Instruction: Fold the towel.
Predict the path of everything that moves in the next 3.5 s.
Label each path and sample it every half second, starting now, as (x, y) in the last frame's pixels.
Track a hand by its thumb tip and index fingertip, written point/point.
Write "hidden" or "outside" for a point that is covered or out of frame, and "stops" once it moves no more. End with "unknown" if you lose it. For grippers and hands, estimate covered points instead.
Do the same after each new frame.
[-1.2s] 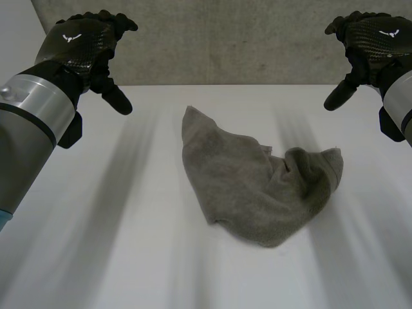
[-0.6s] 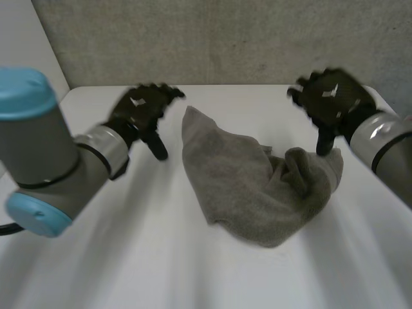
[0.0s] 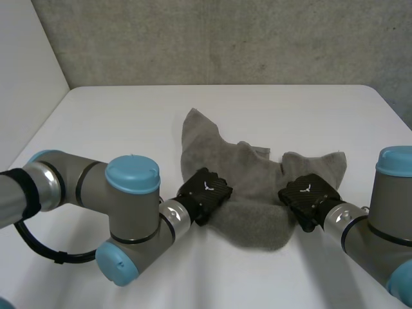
gray towel: (252, 185) (246, 228) (246, 252) (246, 252) (243, 110) (232, 108) (220, 151) (219, 154)
left robot hand: (212, 214)/(230, 194) (193, 222)/(214, 189) (175, 194)/(204, 150) (173, 191)/(194, 164) (149, 82)/(159, 62) (140, 110)/(148, 91) (136, 178)/(144, 160) (121, 170)/(127, 154)
right robot hand: (297, 217)/(283, 200) (297, 251)/(276, 229) (308, 231)/(279, 187) (311, 220)/(294, 200) (353, 56)/(342, 43) (337, 89)/(327, 76) (303, 180)/(294, 166) (299, 188)/(290, 170)

